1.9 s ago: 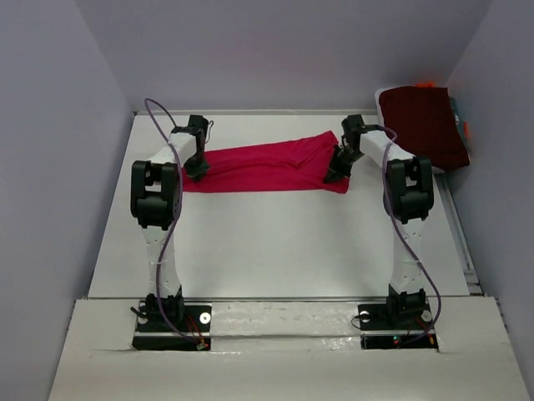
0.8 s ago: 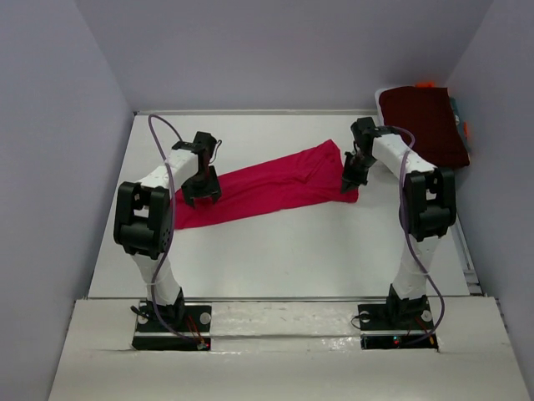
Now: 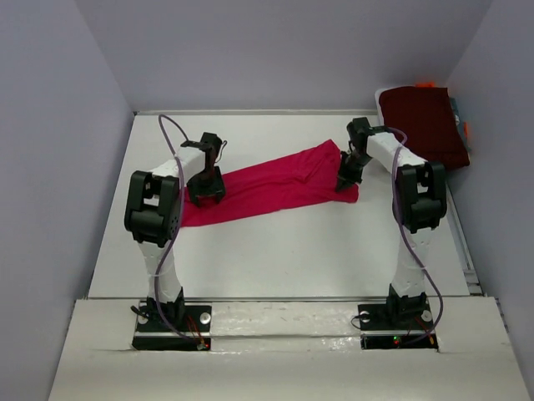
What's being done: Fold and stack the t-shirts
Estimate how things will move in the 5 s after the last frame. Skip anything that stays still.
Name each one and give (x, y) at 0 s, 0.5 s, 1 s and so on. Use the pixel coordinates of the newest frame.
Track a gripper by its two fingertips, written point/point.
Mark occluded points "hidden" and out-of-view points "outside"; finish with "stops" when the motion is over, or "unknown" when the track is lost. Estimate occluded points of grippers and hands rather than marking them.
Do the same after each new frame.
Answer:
robot's left gripper: (200, 206)/(218, 202) (201, 197)/(218, 194) (196, 195)/(213, 191) (179, 183)/(196, 178) (175, 188)/(191, 183) (160, 195)/(176, 187) (183, 168)/(201, 163) (200, 189)/(218, 187) (205, 197)/(223, 196) (207, 202)/(225, 201) (208, 203)/(225, 203)
robot's right gripper: (336, 191)/(336, 191) (335, 196)/(335, 196) (334, 196)/(334, 196) (334, 195)/(334, 195) (334, 195)/(334, 195) (334, 196)/(334, 196) (334, 193)/(334, 193) (319, 182)/(319, 182) (305, 184)/(305, 184) (297, 164)/(298, 164) (292, 161)/(293, 162)

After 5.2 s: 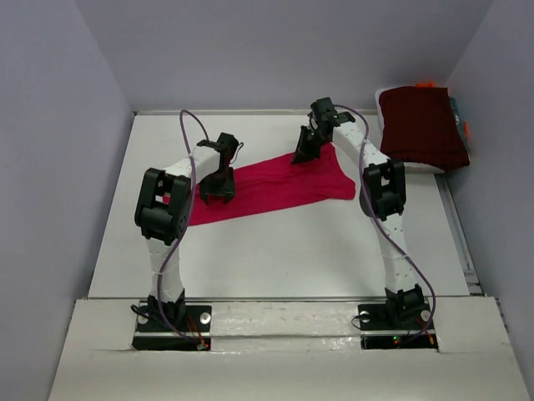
robot's right gripper: (291, 163)/(292, 163) (288, 158)/(289, 158) (288, 165)/(290, 166) (299, 169)/(301, 170) (304, 180)/(307, 181) (303, 181)/(306, 182) (301, 175)/(304, 176) (298, 171)/(300, 172) (291, 160)/(294, 162) (281, 161)/(285, 162) (273, 158)/(278, 160)

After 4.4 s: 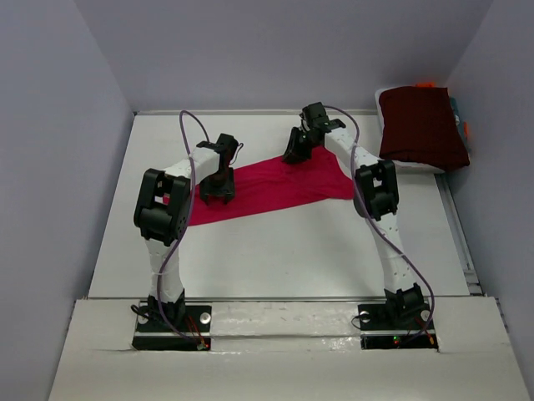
crimson t-shirt: (263, 186) (263, 186) (263, 186) (263, 186) (262, 186) (260, 186) (255, 186) (252, 186) (251, 188) (258, 200) (266, 207)
robot's left gripper: (208, 203)/(226, 203) (209, 203)/(226, 203) (209, 203)/(226, 203) (209, 191)/(226, 191) (206, 179)/(223, 179) (200, 197)/(217, 198) (193, 199)/(210, 198) (194, 199)/(210, 198) (210, 205)/(215, 206) (234, 226)/(234, 226) (257, 236)/(257, 236)
robot's right gripper: (282, 160)/(286, 162) (275, 159)/(281, 161) (268, 168)/(274, 170) (291, 163)/(298, 165) (312, 194)/(319, 196) (332, 199)/(339, 201) (337, 191)/(343, 193) (329, 186)/(335, 189) (321, 163)/(327, 166) (326, 153)/(331, 157) (327, 146)/(333, 150)

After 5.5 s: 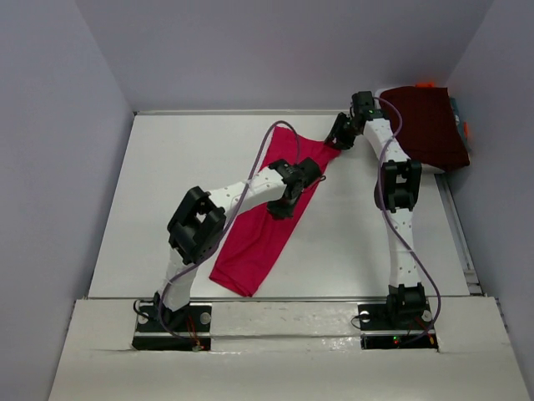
crimson t-shirt: (272, 209) (272, 209) (272, 209) (272, 209) (271, 209) (270, 208) (264, 205) (256, 200) (248, 195) stops
robot's left gripper: (276, 218)/(276, 218) (259, 150)/(274, 153) (265, 158)/(278, 160) (271, 147)/(283, 149) (286, 152)/(296, 154) (280, 163)/(291, 163) (259, 155)/(270, 153) (238, 148)/(249, 145) (233, 148)/(245, 145) stops
robot's right gripper: (326, 143)/(333, 148) (331, 140)/(341, 145) (306, 176)/(318, 181) (290, 206)/(301, 209) (279, 215)/(290, 218) (273, 223)/(284, 225) (271, 223)/(282, 225) (277, 200)/(288, 203) (276, 219)/(287, 221) (263, 253)/(275, 251) (260, 258)/(272, 254)

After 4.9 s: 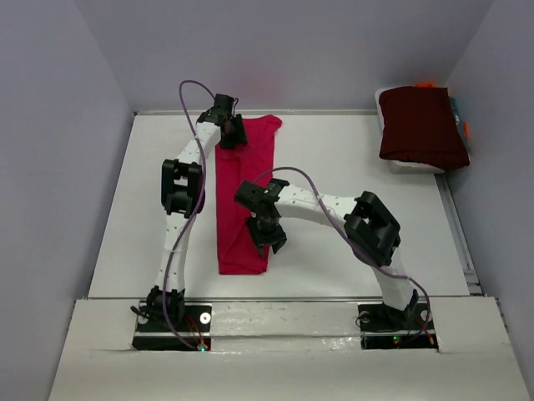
robot's right gripper: (261, 257)/(273, 253) (249, 263)/(260, 256) (254, 263)/(265, 255) (262, 271)/(272, 263) (249, 267)/(259, 259) (253, 265)/(261, 257) (264, 261)/(265, 259) (275, 263)/(277, 262) (281, 270)/(283, 269) (264, 265)/(271, 262) (251, 267)/(263, 260)

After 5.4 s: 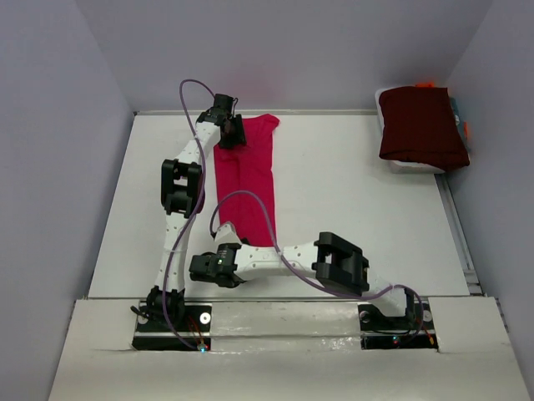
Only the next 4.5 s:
robot's left gripper: (231, 148)/(243, 145) (231, 148)/(243, 145) (231, 148)/(243, 145) (231, 148)/(243, 145) (231, 148)/(243, 145) (231, 148)/(243, 145) (230, 148)/(243, 145) (227, 147)/(243, 144) (217, 136)/(237, 131) (212, 211)/(234, 206)
robot's right gripper: (249, 267)/(260, 260) (251, 264)/(260, 259) (262, 262)/(262, 262) (274, 262)/(277, 261) (272, 265)/(284, 261) (279, 264)/(279, 264) (287, 265)/(287, 265) (277, 267)/(303, 262) (273, 224)/(300, 222) (274, 231)/(295, 224)

